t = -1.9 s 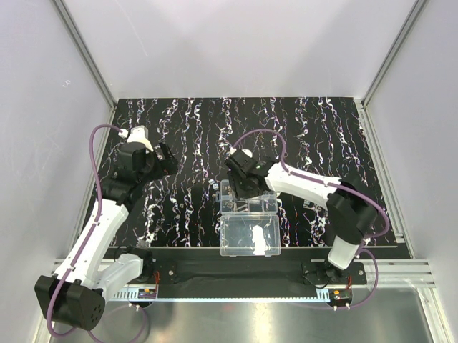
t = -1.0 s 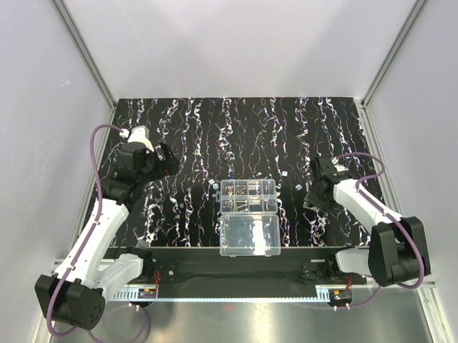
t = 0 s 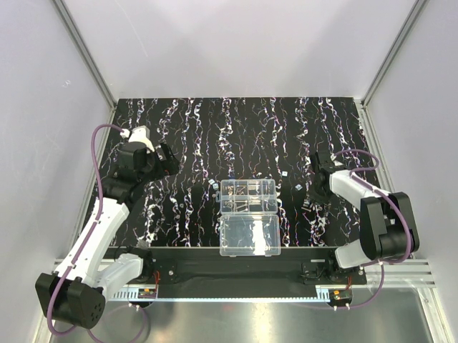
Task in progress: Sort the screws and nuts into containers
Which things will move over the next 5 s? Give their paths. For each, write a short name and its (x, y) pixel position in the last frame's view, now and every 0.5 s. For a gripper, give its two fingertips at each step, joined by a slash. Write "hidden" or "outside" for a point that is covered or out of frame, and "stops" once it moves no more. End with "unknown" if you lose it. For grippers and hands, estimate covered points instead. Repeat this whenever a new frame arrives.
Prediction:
robot's right gripper: (314, 201)/(314, 201) (286, 164)/(286, 164) (251, 193)/(251, 193) (240, 205)/(246, 204) (258, 175)/(271, 177) (299, 199)/(312, 207) (302, 206)/(311, 213) (303, 205)/(311, 211) (301, 202)/(312, 209) (303, 202)/(311, 208) (301, 201)/(304, 202)

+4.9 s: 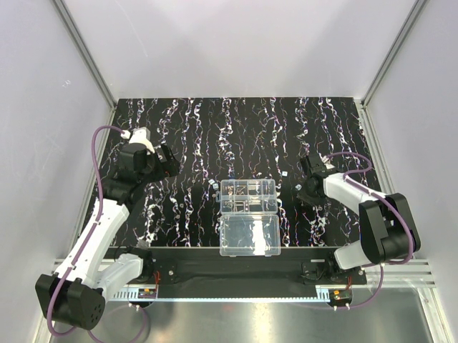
robot's right gripper: (301, 201)/(305, 203) (298, 199)/(300, 200) (296, 195)/(296, 195) (264, 183)/(265, 183) (243, 188)/(244, 188) (239, 186)/(242, 186) (240, 162)/(264, 165) (314, 159)/(334, 171) (330, 156)/(341, 163) (326, 154)/(336, 160) (327, 165)/(338, 171)

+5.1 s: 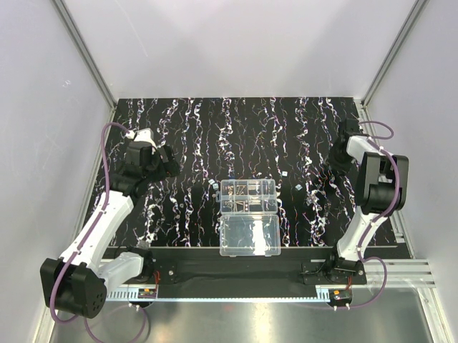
robot's right gripper: (327, 168)/(338, 174) (329, 173)/(337, 178) (331, 177)/(335, 179) (332, 177)/(332, 177) (273, 158)/(273, 158) (255, 177)/(255, 177) (254, 177)/(255, 177) (243, 167)/(252, 167) (244, 174)/(252, 173) (245, 176)/(251, 176) (246, 177)/(250, 176)

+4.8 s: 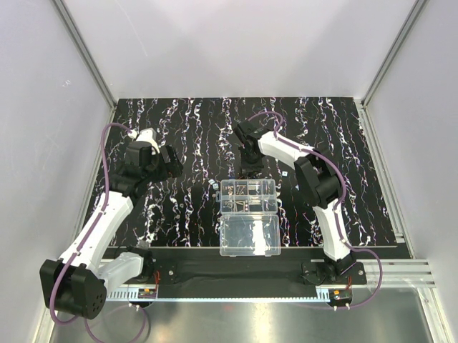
robot's left gripper: (158, 172)/(181, 166) (158, 172)/(181, 166) (158, 172)/(181, 166) (162, 175)/(184, 170) (200, 154)/(218, 155) (220, 151)/(236, 154) (224, 152)/(234, 154) (228, 152)/(231, 153) (226, 155)/(228, 155) (239, 160)/(242, 161) (253, 189)/(256, 190)
robot's right gripper: (246, 177)/(250, 177) (248, 176)/(248, 176) (248, 170)/(248, 170) (250, 165)/(250, 165) (273, 149)/(286, 152) (277, 146)/(298, 150) (279, 147)/(300, 151) (279, 147)/(300, 151) (280, 147)/(301, 151) (289, 156)/(311, 164) (295, 158)/(317, 168)

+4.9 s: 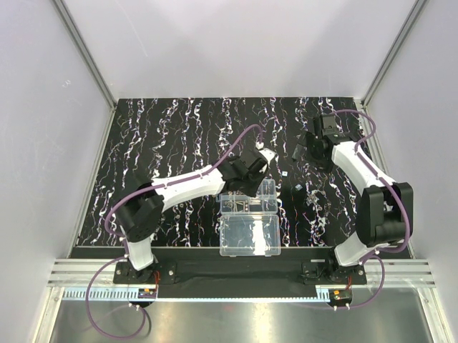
robot's left gripper: (253, 188)/(255, 190) (251, 186)/(260, 192) (224, 153)/(242, 158) (205, 153)/(220, 155) (208, 151)/(221, 152) (212, 151)/(223, 151) (216, 152)/(226, 153) (216, 158)/(226, 159) (218, 160)/(224, 160) (220, 162)/(223, 162) (221, 164)/(221, 164)

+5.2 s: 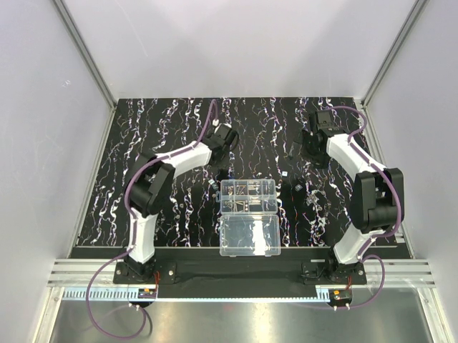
robot's left gripper: (221, 164)/(222, 164) (250, 173)/(251, 173) (250, 185)/(256, 187) (212, 160)/(228, 161) (205, 170)/(217, 170) (206, 174)/(216, 174) (211, 175)/(215, 174) (214, 169)/(214, 169) (256, 171)/(256, 171) (257, 183)/(259, 183) (235, 170)/(254, 174)
robot's right gripper: (292, 158)/(313, 166) (297, 158)/(319, 169) (298, 159)/(320, 170) (298, 158)/(320, 168) (297, 159)/(319, 168) (297, 159)/(319, 168) (297, 159)/(319, 168) (298, 159)/(320, 168) (301, 154)/(322, 165) stops

